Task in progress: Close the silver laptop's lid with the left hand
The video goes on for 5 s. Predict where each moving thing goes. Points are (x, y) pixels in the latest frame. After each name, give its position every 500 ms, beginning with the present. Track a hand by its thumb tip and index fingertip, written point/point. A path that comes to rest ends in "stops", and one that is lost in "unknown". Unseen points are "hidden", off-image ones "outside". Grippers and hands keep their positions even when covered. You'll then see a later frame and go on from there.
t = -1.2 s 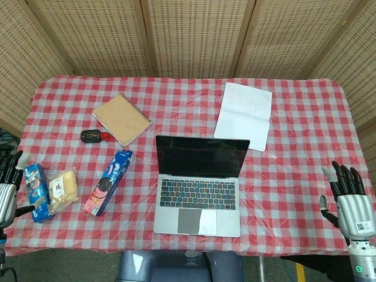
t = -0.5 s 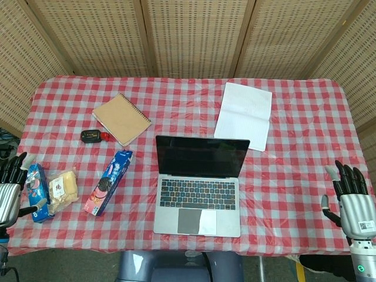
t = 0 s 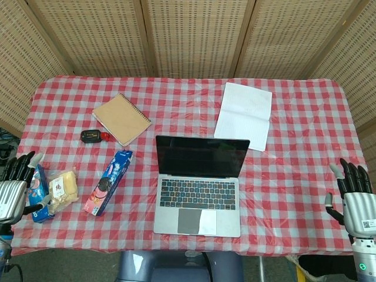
silver laptop: (200, 186) (200, 186) (200, 186) (200, 186) (200, 186) (200, 186) (200, 189) (200, 195) (199, 202) (199, 205) (199, 206)
left robot hand: (49, 197)/(42, 154) (83, 156)/(88, 119) (132, 129)/(154, 110) (165, 126)/(184, 118) (185, 129)/(200, 126) (197, 136)/(207, 135) (200, 139)/(207, 143) (202, 145)/(208, 154) (202, 157)/(208, 167) (200, 169)/(204, 179) (197, 182)/(201, 192)
right robot hand: (329, 194)/(331, 164) (335, 189)/(338, 160) (342, 186)/(347, 157) (349, 184)/(355, 156) (353, 183)/(360, 155) (356, 183)/(364, 154) stops

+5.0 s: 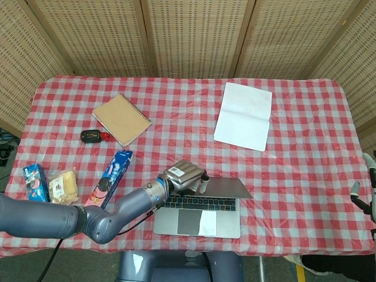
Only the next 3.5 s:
left robot hand: (197, 182)/(201, 192) (193, 195)/(195, 206) (189, 204)/(191, 215) (186, 208)/(188, 219) (183, 210)/(184, 221) (180, 205)/(188, 205) (178, 197)/(196, 179) (113, 180)/(121, 139)
right robot hand: (357, 183)/(364, 154) (360, 182)/(367, 154) (365, 182)/(372, 153) (367, 182)/(374, 153) (366, 182)/(374, 153) (365, 182)/(373, 153) (364, 183)/(371, 153) (352, 185)/(363, 156)

